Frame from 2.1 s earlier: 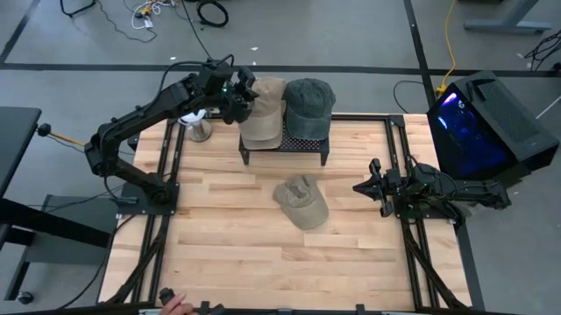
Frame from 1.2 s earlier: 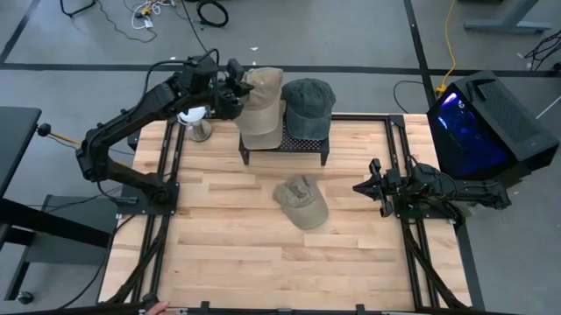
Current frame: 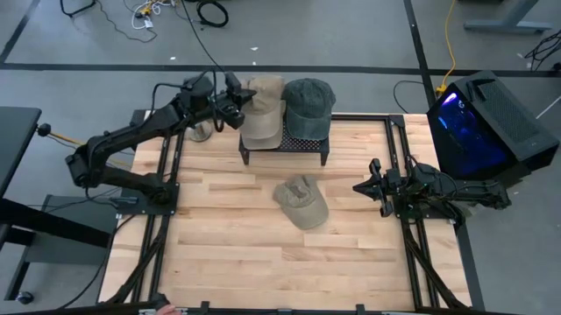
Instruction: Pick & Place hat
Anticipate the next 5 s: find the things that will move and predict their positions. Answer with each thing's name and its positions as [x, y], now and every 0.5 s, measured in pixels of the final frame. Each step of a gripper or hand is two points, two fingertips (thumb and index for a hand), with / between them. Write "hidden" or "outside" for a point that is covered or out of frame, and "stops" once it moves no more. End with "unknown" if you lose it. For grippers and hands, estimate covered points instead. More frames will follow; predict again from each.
human hand: [158, 313]/[174, 306] [161, 312]/[178, 305] [162, 312]/[179, 305] [163, 312]/[180, 305] [164, 312]/[181, 304] [170, 310]/[189, 301] [171, 310]/[191, 300] [169, 311]/[188, 302] stops
robot's left gripper: [256, 93]/[256, 93] [257, 95]/[257, 95] [256, 97]/[256, 97] [256, 97]/[256, 97] [256, 95]/[256, 95] [261, 100]/[261, 100] [262, 101]/[262, 101] [261, 101]/[261, 101] [257, 104]/[257, 104] stops

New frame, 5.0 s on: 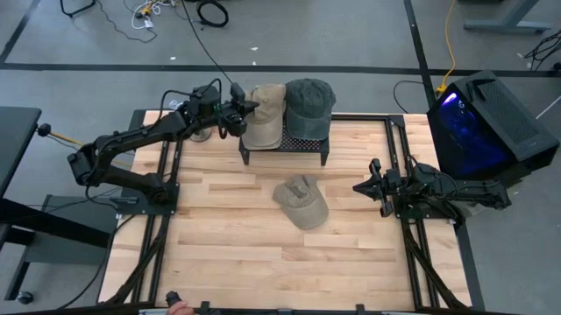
human hand: [168, 312]/[187, 303] [168, 312]/[186, 301] [167, 312]/[185, 298] [162, 312]/[179, 293] [154, 313]/[171, 305] outside outside outside outside outside outside
robot's left gripper: [259, 105]/[259, 105] [259, 105]/[258, 106] [259, 105]/[258, 106] [258, 100]/[257, 108] [252, 93]/[252, 103] [253, 103]/[256, 115] [267, 135]/[270, 148] [274, 169]/[274, 182] [280, 197]/[278, 210] [293, 198]/[291, 211] [301, 200]/[299, 213]

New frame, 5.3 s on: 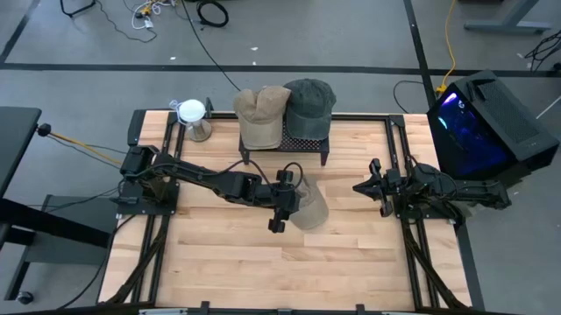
robot's left gripper: [301, 198]/[299, 210] [299, 199]/[297, 211] [299, 194]/[298, 205] [298, 198]/[299, 209] [298, 194]/[300, 205] [300, 198]/[302, 208] [300, 199]/[301, 208] [300, 201]/[301, 206] [300, 204]/[301, 207] [300, 209]/[300, 209] [300, 216]/[300, 216]

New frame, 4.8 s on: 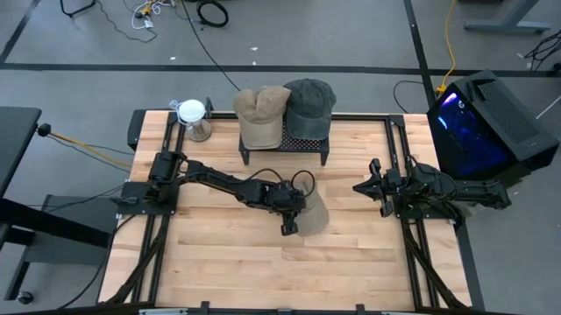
khaki baseball cap: [304, 208] [304, 213] [304, 205] [296, 198] [281, 183] [276, 153] [267, 127] [261, 115] stops
robot's left gripper: [300, 213]/[300, 213] [299, 218]/[299, 218] [296, 210]/[296, 210] [283, 203]/[283, 203] [269, 189]/[269, 189] [263, 162]/[263, 162] [256, 132]/[256, 132] [252, 120]/[252, 121] [249, 115]/[249, 115] [252, 115]/[252, 115] [255, 116]/[255, 116]

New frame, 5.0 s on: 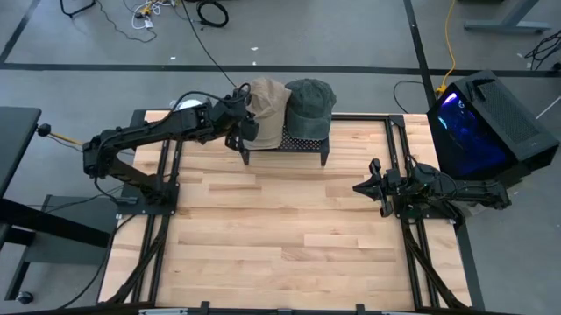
robot's left gripper: [255, 116]/[255, 116] [254, 121]/[254, 121] [254, 121]/[254, 121] [255, 121]/[255, 121] [256, 120]/[256, 120] [257, 118]/[257, 119] [257, 118]/[257, 118] [256, 117]/[256, 118] [259, 116]/[257, 123] [260, 116]/[258, 127] [253, 117]/[253, 129]

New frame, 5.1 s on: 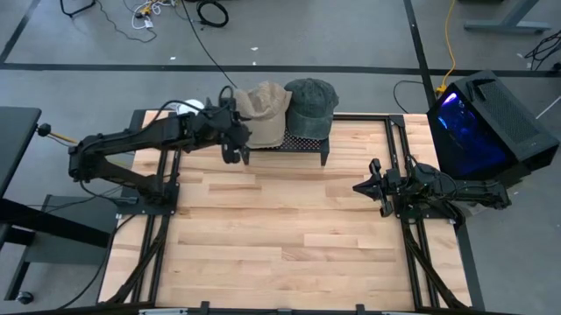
robot's left gripper: [252, 120]/[252, 132] [248, 134]/[249, 144] [251, 163]/[251, 163] [256, 187]/[256, 187] [257, 192]/[257, 192] [246, 197]/[246, 197] [236, 197]/[236, 197] [233, 199]/[233, 199] [229, 195]/[229, 195] [225, 191]/[225, 191] [222, 188]/[222, 188]

